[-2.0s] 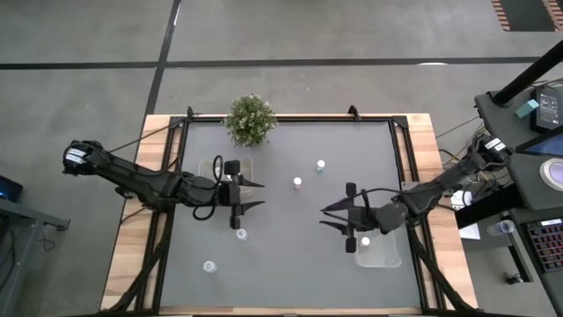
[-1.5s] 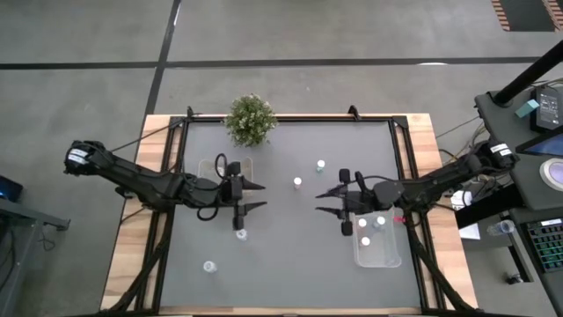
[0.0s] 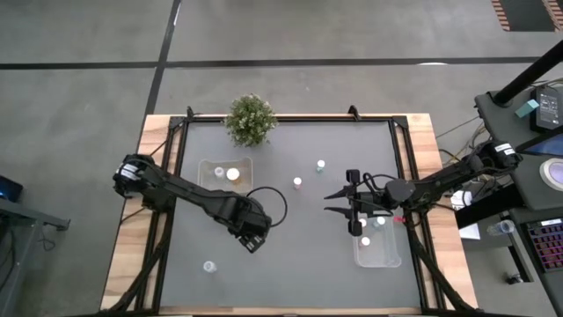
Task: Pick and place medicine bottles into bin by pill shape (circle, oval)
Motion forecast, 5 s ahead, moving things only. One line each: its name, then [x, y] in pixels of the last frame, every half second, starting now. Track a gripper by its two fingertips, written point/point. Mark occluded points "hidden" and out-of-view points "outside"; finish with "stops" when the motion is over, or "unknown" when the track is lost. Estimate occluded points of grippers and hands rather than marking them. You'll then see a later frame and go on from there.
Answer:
robot's left gripper: [240, 228]/[247, 236] [238, 228]/[248, 239] [238, 229]/[247, 240] [237, 231]/[243, 237] [242, 232]/[247, 238] [240, 204]/[244, 210] [223, 180]/[227, 186] [215, 176]/[219, 182] [211, 172]/[216, 177] [211, 175]/[216, 179] [212, 178]/[217, 182]

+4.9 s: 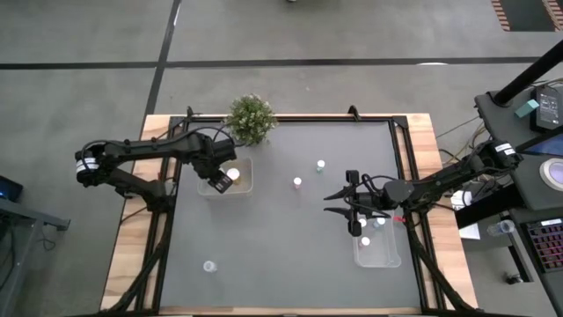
robot's left gripper: [213, 176]/[217, 181] [211, 180]/[215, 184] [210, 180]/[215, 184] [211, 180]/[216, 185] [212, 181]/[216, 186] [210, 179]/[218, 187] [212, 176]/[221, 185] [216, 175]/[218, 188] [219, 170]/[214, 183] [221, 177]/[216, 190] [225, 180]/[218, 192]
robot's right gripper: [323, 208]/[323, 200] [323, 208]/[323, 200] [323, 208]/[323, 200] [323, 208]/[323, 200] [323, 208]/[323, 200] [323, 208]/[323, 200] [323, 208]/[323, 200] [323, 207]/[323, 199] [318, 178]/[320, 170] [315, 166]/[317, 158] [316, 162]/[319, 155]

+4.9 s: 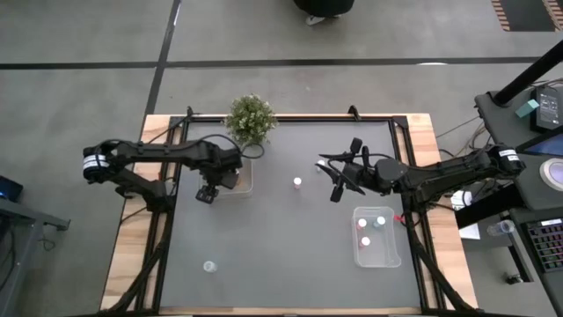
robot's left gripper: [224, 180]/[218, 192] [227, 181]/[220, 193] [226, 173]/[224, 187] [215, 182]/[222, 192] [216, 176]/[223, 183] [216, 181]/[223, 187] [217, 183]/[224, 189] [219, 184]/[223, 188] [218, 182]/[222, 186] [220, 175]/[224, 179] [246, 154]/[247, 161]

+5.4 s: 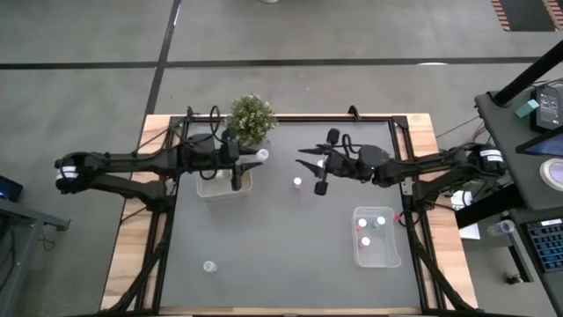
clear bottle with white cap: [262, 156] [266, 153] [269, 153] [272, 154] [275, 155] [280, 158] [280, 158] [279, 158] [271, 163] [247, 172] [228, 178]
robot's left gripper: [260, 153]/[261, 161] [266, 149]/[267, 157] [274, 151]/[275, 159] [274, 151]/[275, 159] [273, 151]/[275, 166] [273, 145]/[275, 161] [279, 148]/[281, 160] [280, 150]/[281, 158] [275, 157]/[276, 164] [246, 165]/[248, 172] [231, 173]/[233, 180]
robot's right gripper: [296, 158]/[298, 151] [282, 157]/[284, 147] [272, 160]/[274, 147] [272, 158]/[274, 150] [275, 160]/[276, 151] [280, 164]/[281, 155] [280, 164]/[281, 155] [280, 165]/[281, 155] [285, 169]/[287, 153] [294, 168]/[295, 152] [293, 169]/[294, 153]

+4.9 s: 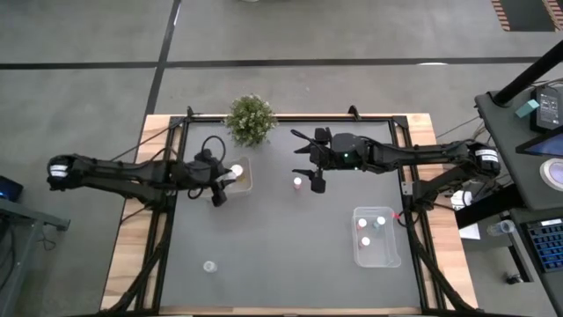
clear bottle with white cap: [229, 178] [223, 179] [224, 178] [223, 177] [222, 177] stops
robot's left gripper: [232, 172]/[234, 179] [227, 174]/[230, 180] [227, 173]/[230, 178] [224, 171]/[229, 179] [226, 169]/[231, 177] [230, 159]/[235, 168] [236, 146]/[241, 157] stops
robot's right gripper: [293, 169]/[294, 153] [292, 169]/[294, 153] [292, 169]/[294, 152] [292, 169]/[294, 153] [292, 169]/[294, 152] [293, 169]/[296, 154] [288, 175]/[294, 164] [292, 182]/[301, 174] [292, 185]/[301, 177] stops

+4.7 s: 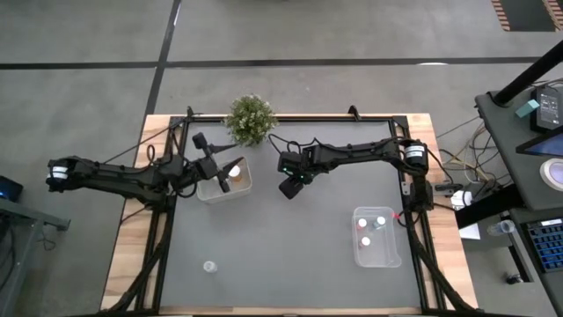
robot's right gripper: [294, 183]/[299, 179] [297, 182]/[302, 178] [314, 191]/[319, 186] [354, 218]/[359, 213] [381, 237]/[386, 232] [382, 241]/[386, 235] [379, 241]/[383, 235] [380, 243]/[383, 237] stops

